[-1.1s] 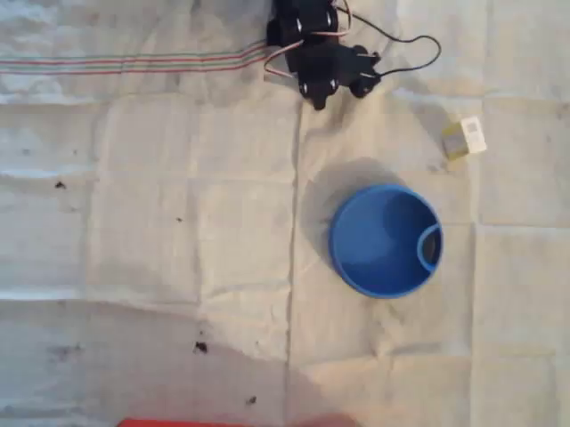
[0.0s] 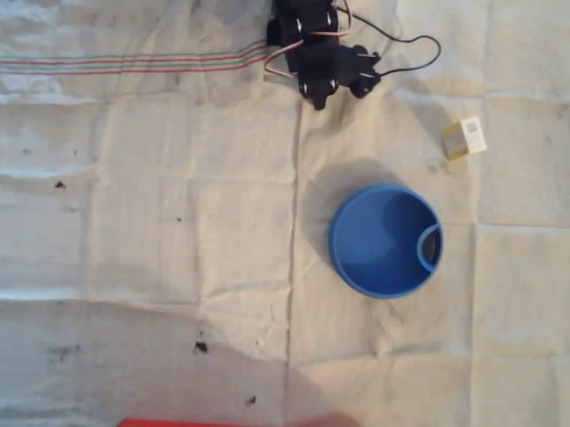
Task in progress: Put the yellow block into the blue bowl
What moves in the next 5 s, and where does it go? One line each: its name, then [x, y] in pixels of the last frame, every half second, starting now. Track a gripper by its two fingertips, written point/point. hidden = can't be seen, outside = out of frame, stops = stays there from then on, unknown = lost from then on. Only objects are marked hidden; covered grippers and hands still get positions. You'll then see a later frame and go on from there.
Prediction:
gripper: [318, 103]/[318, 103] [322, 108]/[322, 108] [337, 127]/[337, 127] [390, 132]/[390, 132] [427, 142]/[429, 142] [442, 132]/[481, 122] [437, 134]/[478, 124] [442, 135]/[482, 124] [443, 135]/[483, 123] [434, 135]/[474, 125] [434, 135]/[474, 126]

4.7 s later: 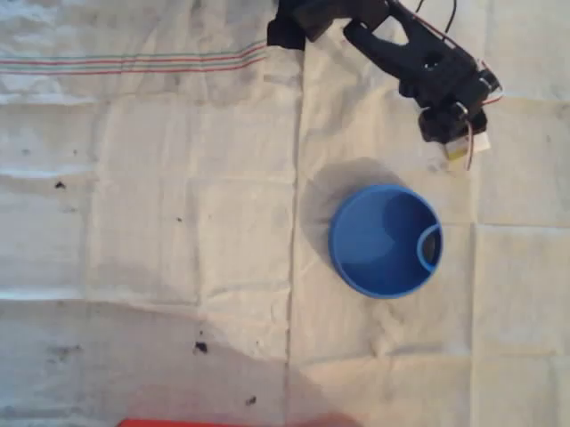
yellow and white block: [466, 139] [465, 139] [465, 139] [465, 139] [460, 144] [442, 168] [419, 210] [396, 253] [391, 271] [398, 273] [401, 274]
gripper: [433, 135]/[473, 126] [435, 135]/[475, 126] [438, 133]/[478, 123] [449, 140]/[489, 128] [444, 143]/[469, 136] [439, 163]/[448, 163] [377, 223]/[384, 226] [379, 250]/[387, 253] [382, 257]/[409, 270] [388, 184]/[391, 185] [370, 118]/[370, 118]

